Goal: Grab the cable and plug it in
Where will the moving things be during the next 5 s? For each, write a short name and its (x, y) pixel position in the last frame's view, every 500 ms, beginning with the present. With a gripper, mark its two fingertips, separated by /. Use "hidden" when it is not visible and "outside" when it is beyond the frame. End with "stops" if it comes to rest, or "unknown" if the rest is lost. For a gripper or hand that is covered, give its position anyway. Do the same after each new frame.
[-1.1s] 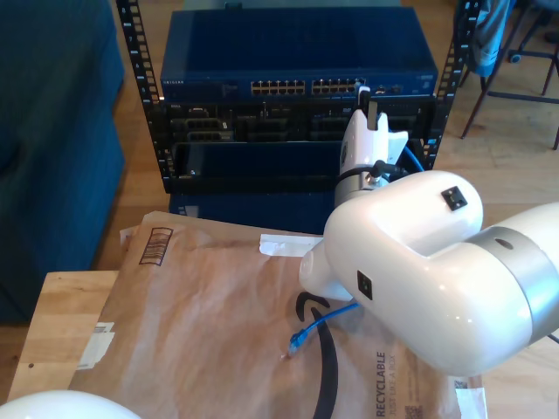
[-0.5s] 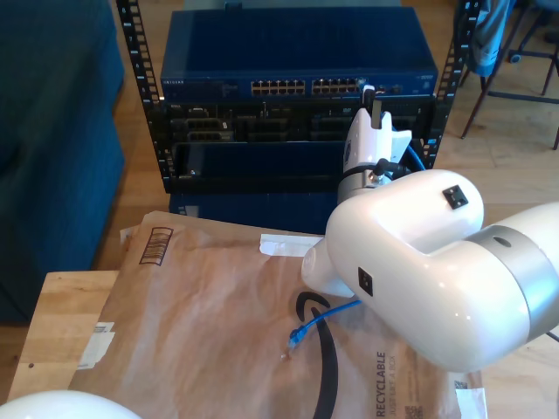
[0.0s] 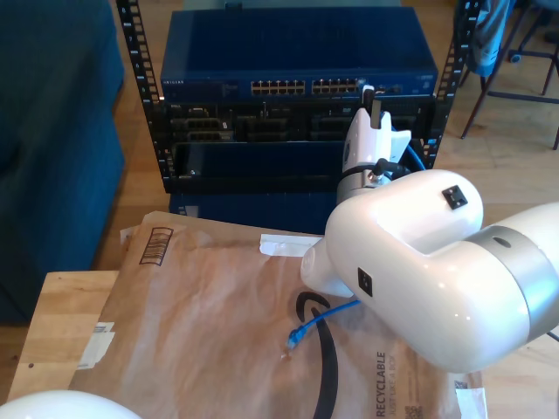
blue ethernet cable: (389, 236) (389, 237) (389, 237) (388, 238) (383, 236) (378, 235) stops
robot's right gripper: (367, 94)/(365, 99) (365, 93)/(364, 97) (363, 93)/(362, 97) (357, 88)/(355, 92) (369, 89)/(362, 109) (390, 106)/(379, 146) (479, 101)/(477, 157) outside outside outside outside

